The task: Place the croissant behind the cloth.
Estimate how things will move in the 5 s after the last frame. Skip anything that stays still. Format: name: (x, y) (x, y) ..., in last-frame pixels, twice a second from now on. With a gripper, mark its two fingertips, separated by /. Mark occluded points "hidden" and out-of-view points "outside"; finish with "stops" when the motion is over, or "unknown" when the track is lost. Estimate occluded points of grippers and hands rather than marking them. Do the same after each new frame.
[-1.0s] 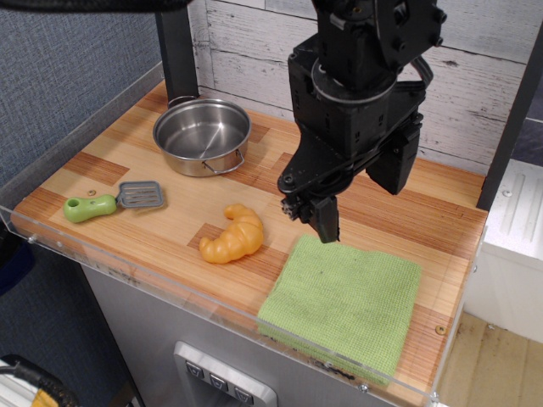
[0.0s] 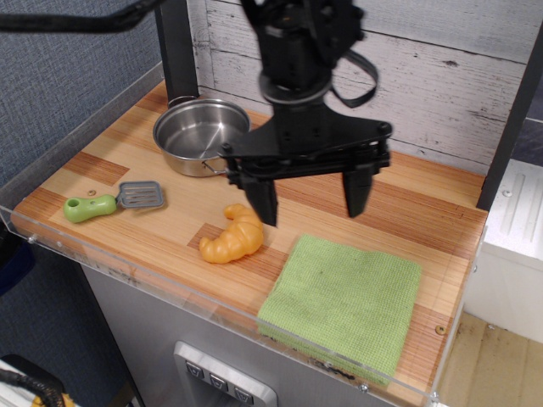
orange toy croissant: (235, 237) (235, 237) (235, 237) (235, 237) (238, 232) (233, 233) (249, 165) (334, 128) (399, 153) (404, 185) (420, 187)
black robot gripper: (271, 225)/(355, 216) (239, 215)/(315, 219) (208, 209)/(273, 222) (203, 241)/(265, 257) (216, 250)/(257, 260) (213, 252)/(254, 260) (229, 186)/(271, 193) (312, 148)/(357, 153) (377, 173)/(421, 181) (382, 204)/(424, 215) (397, 207)/(438, 218)

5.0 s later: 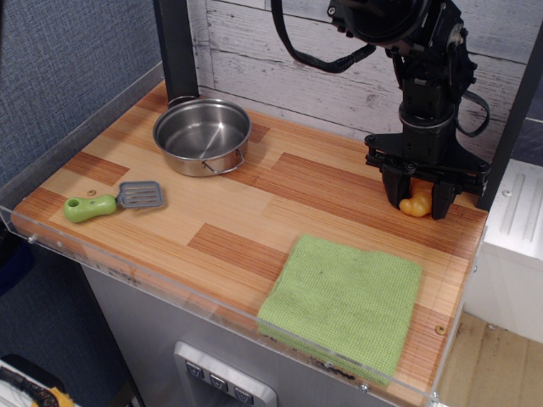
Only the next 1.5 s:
black robot gripper: (397, 207)/(438, 218) (389, 210)/(446, 225) (376, 190)/(441, 203) (363, 137)/(435, 146)

